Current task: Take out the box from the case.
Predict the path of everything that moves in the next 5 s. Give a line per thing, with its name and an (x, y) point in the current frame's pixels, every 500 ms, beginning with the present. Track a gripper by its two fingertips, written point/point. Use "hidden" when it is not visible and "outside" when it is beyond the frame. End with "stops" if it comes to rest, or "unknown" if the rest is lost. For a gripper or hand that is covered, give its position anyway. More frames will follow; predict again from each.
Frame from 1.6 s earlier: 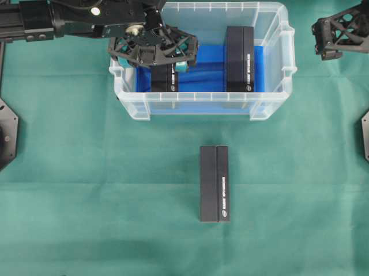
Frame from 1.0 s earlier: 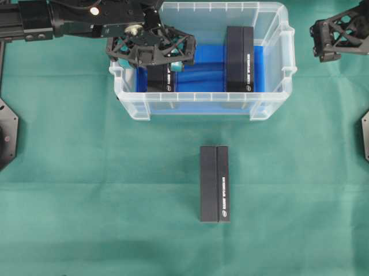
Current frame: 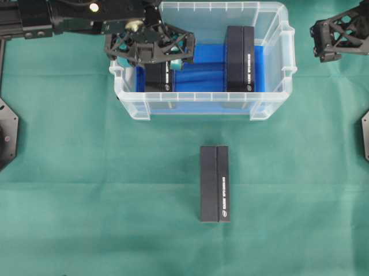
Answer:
black box: (160, 59) (156, 49) (152, 39) (149, 33) (148, 33) (148, 33) (151, 45) (149, 81) (140, 132) (133, 175) (133, 173)
robot's left gripper: (147, 62)/(173, 64) (150, 41)/(179, 42) (139, 15)/(172, 16) (133, 11)/(167, 12) (132, 11)/(166, 12) (132, 10)/(166, 11) (135, 18)/(168, 20) (136, 66)/(170, 69) (125, 136)/(161, 136) (110, 171)/(146, 171) (107, 169)/(142, 170)

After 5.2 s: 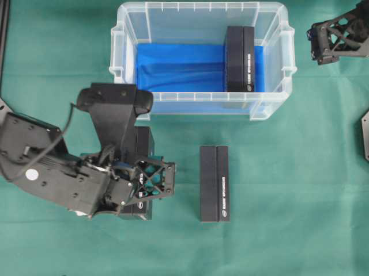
robot's left gripper: (115, 169)/(146, 171) (114, 176)/(142, 177) (122, 171)/(149, 173) (118, 170)/(154, 173) (115, 171)/(156, 174) (119, 171)/(161, 173) (119, 167)/(166, 167) (115, 169)/(164, 169) (44, 172)/(95, 173) (23, 151)/(73, 151) (10, 79)/(59, 81)

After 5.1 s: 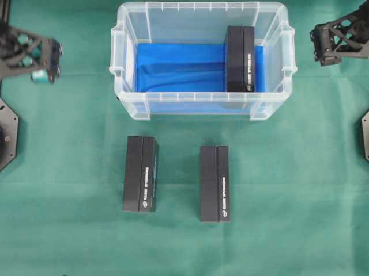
robot's left gripper: (8, 68)/(57, 70) (10, 58)/(57, 59) (13, 57)/(59, 58) (13, 57)/(59, 58) (13, 57)/(59, 58) (21, 55)/(66, 55) stops
robot's right gripper: (317, 45)/(362, 43) (318, 44)/(363, 43) (318, 44)/(364, 42) (309, 42)/(354, 41) (272, 38)/(317, 37) (231, 39)/(275, 36) (227, 39)/(271, 38) (226, 41)/(270, 39) (225, 41)/(269, 40) (223, 44)/(266, 43) (223, 51)/(264, 51)

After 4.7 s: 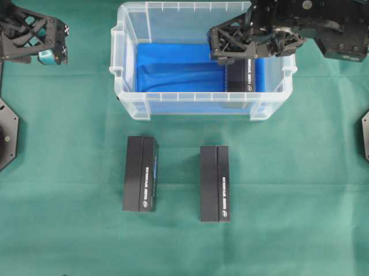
black box: (240, 60) (240, 60) (240, 60) (240, 60) (240, 60) (239, 61) (240, 60) (250, 53) (256, 44) (262, 38) (266, 35)
robot's right gripper: (222, 47)/(264, 47) (223, 52)/(264, 52) (222, 53)/(262, 53) (220, 57)/(259, 57) (225, 56)/(254, 57) (225, 56)/(253, 57) (225, 54)/(254, 55) (236, 38)/(268, 40) (240, 21)/(275, 23) (248, 11)/(286, 12) (250, 10)/(287, 12)

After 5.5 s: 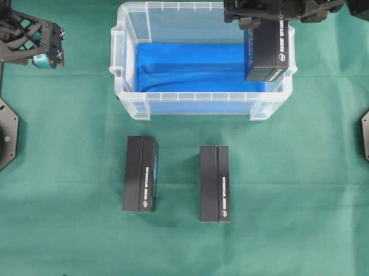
black box: (266, 34) (268, 40) (270, 78) (277, 128) (283, 173) (282, 186) (275, 187) (268, 188) (264, 187) (268, 182) (268, 182)
robot's right gripper: (250, 10)/(288, 11) (250, 18)/(288, 18) (248, 56)/(287, 54) (259, 117)/(299, 115) (270, 169)/(311, 168) (268, 171)/(309, 170) (256, 177)/(290, 177) (254, 176)/(284, 177) (252, 178)/(282, 179) (253, 172)/(296, 173) (253, 168)/(298, 171)

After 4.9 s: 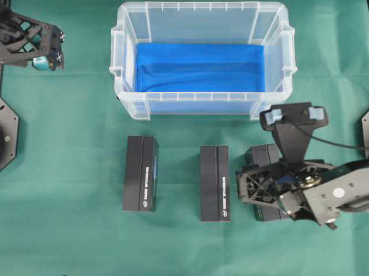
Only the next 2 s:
robot's right gripper: (252, 171)/(295, 173) (259, 162)/(308, 166) (263, 160)/(314, 164) (305, 169)/(356, 172) (317, 147)/(367, 149)

